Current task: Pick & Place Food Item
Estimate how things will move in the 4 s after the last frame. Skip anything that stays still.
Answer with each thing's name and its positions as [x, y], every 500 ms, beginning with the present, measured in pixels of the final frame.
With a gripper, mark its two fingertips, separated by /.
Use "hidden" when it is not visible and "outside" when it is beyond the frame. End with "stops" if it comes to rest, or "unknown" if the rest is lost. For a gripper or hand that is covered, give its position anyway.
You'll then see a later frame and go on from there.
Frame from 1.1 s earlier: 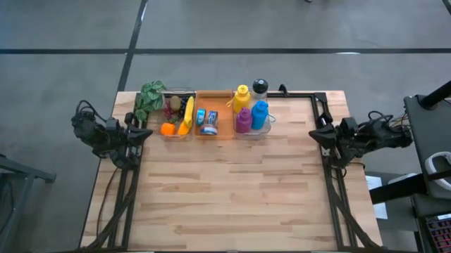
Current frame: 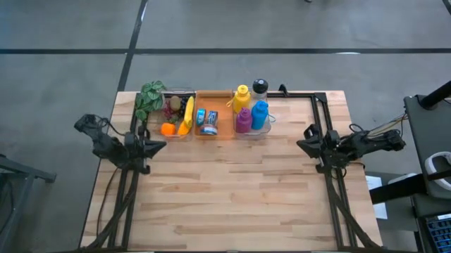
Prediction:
robot's left gripper: [166, 143]/[166, 143] [171, 149]/[171, 149] stops
robot's right gripper: [296, 143]/[296, 143] [293, 145]/[293, 145] [288, 150]/[288, 150] stops

